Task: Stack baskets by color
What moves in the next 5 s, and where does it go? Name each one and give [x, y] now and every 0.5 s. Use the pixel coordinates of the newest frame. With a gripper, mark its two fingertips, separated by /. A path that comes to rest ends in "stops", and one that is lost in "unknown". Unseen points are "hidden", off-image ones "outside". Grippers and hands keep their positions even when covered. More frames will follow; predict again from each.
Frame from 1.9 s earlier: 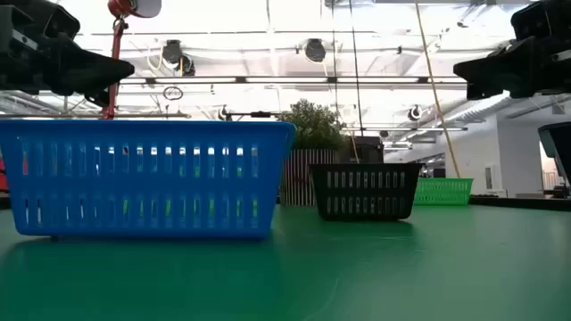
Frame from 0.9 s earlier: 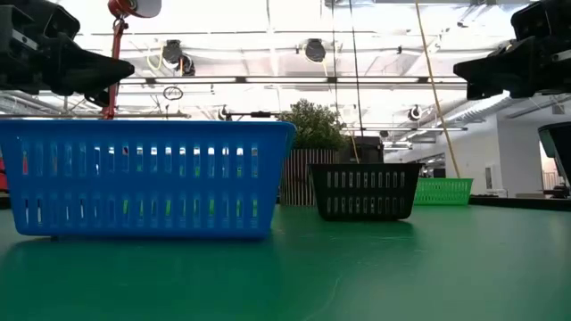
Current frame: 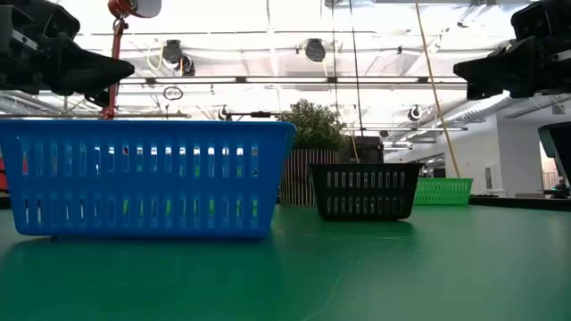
robot's left gripper: [133, 68]/[130, 65] [133, 68]/[130, 66] [133, 68]/[130, 65] [133, 66]/[130, 64] [134, 62]/[132, 61] [139, 9]/[139, 9] outside outside outside stops
robot's right gripper: [460, 80]/[460, 80] [460, 80]/[460, 80] [460, 80]/[460, 80] [460, 80]/[460, 80] [460, 80]/[460, 80] [460, 80]/[460, 80] [460, 80]/[460, 80] [458, 50]/[458, 50] [449, 19]/[449, 19] outside outside

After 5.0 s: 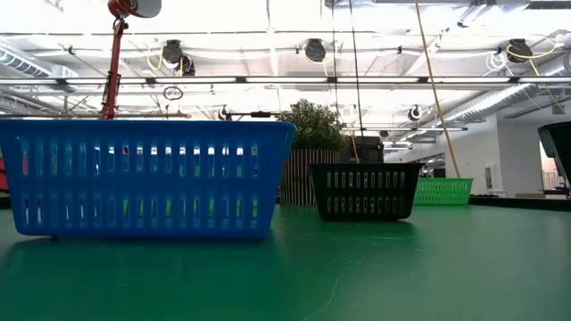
green plastic basket: [186, 188] [186, 188] [186, 188] [186, 188] [186, 188] [199, 169] [217, 145] [234, 121] [246, 100] [258, 79] [264, 73]
robot's left gripper: outside outside [175, 45]/[176, 45] [158, 115]/[171, 110] [145, 158]/[168, 151] [142, 183]/[156, 179] [155, 179]/[156, 179] [212, 111]/[212, 111] [240, 71]/[241, 70] [240, 69]/[240, 68] [247, 66]/[248, 66]
robot's right gripper: outside outside outside outside outside outside outside outside outside [277, 36]/[278, 45] [276, 56]/[276, 60]

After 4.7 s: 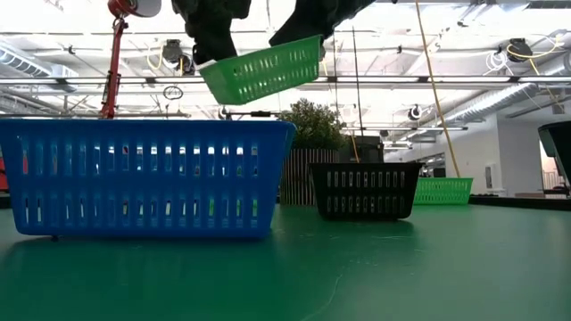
green plastic basket: [262, 70] [265, 75] [268, 79] [303, 66] [339, 53] [369, 57] [392, 88] [413, 117] [420, 128] [411, 115] [391, 94]
robot's left gripper: [240, 69]/[240, 68] [255, 60]/[255, 59] [264, 55]/[266, 50] [263, 46]/[272, 29] [237, 49]/[247, 36] [234, 54]/[244, 42] [233, 55]/[242, 44] [232, 56]/[241, 45] [246, 42]/[253, 31] [290, 35]/[298, 20] [327, 58]/[337, 39]
robot's right gripper: [274, 47]/[276, 54] [274, 62]/[275, 65] [278, 67]/[278, 68] [298, 74]/[298, 74] [338, 59]/[338, 59] [375, 47]/[375, 47] [401, 71]/[402, 71] [419, 100]/[419, 100] [423, 111]/[423, 111] [420, 88]/[420, 88] [387, 55]/[387, 55]

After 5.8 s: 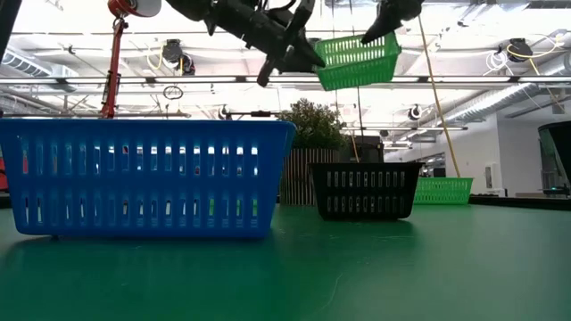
green plastic basket: [358, 61] [349, 68] [341, 75] [345, 64] [347, 56] [354, 54] [401, 59] [419, 113] [424, 141] [433, 153] [432, 162]
robot's left gripper: [321, 70]/[324, 66] [310, 86]/[310, 86] [309, 88]/[309, 87] [314, 79]/[314, 78] [316, 49]/[319, 44] [306, 23]/[316, 1] [258, 61]/[271, 42] [256, 60]/[270, 42] stops
robot's right gripper: [361, 41]/[361, 41] [346, 44]/[352, 46] [318, 49]/[322, 49] [325, 61]/[326, 61] [326, 62]/[326, 62] [326, 59]/[326, 59] [357, 66]/[357, 66] [383, 109]/[383, 109] [390, 138]/[390, 138] [398, 155]/[398, 155] [397, 164]/[397, 164]

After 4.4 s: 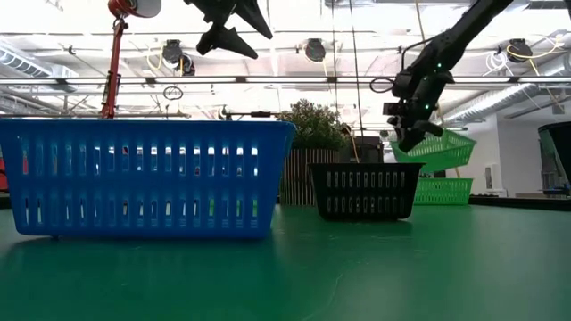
green plastic basket: [434, 151] [432, 161] [432, 166] [433, 171] [434, 175] stops
robot's right gripper: [398, 152]/[398, 152] [397, 164]/[397, 164] [397, 164]/[397, 164] [398, 164]/[396, 163] [396, 155]/[393, 153] [396, 155]/[396, 155] [398, 152]/[398, 152] [400, 153]/[400, 153] [401, 148]/[396, 145] [373, 95]/[380, 92] [378, 125]/[392, 129]

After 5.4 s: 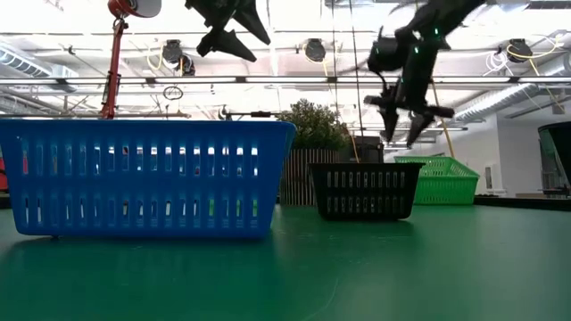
green plastic basket: [437, 177] [437, 177] [437, 177] [438, 177] [440, 177] [442, 176] [444, 177] [447, 181] [448, 187] stops
robot's left gripper: [257, 60]/[270, 43] [257, 60]/[270, 44] [256, 61]/[269, 45] [256, 61]/[269, 45] [256, 62]/[269, 45] [255, 62]/[269, 46] [256, 62]/[269, 46] [255, 63]/[268, 48] [254, 63]/[268, 48] [254, 64]/[267, 48] [251, 68]/[264, 54]
robot's right gripper: [390, 141]/[407, 143] [403, 158]/[412, 159] [407, 158]/[408, 158] [397, 164]/[408, 166] [409, 167]/[410, 167] [412, 157]/[412, 157] [416, 158]/[417, 158] [420, 162]/[422, 162] [409, 155]/[425, 157] [438, 156]/[446, 157] [435, 181]/[435, 181]

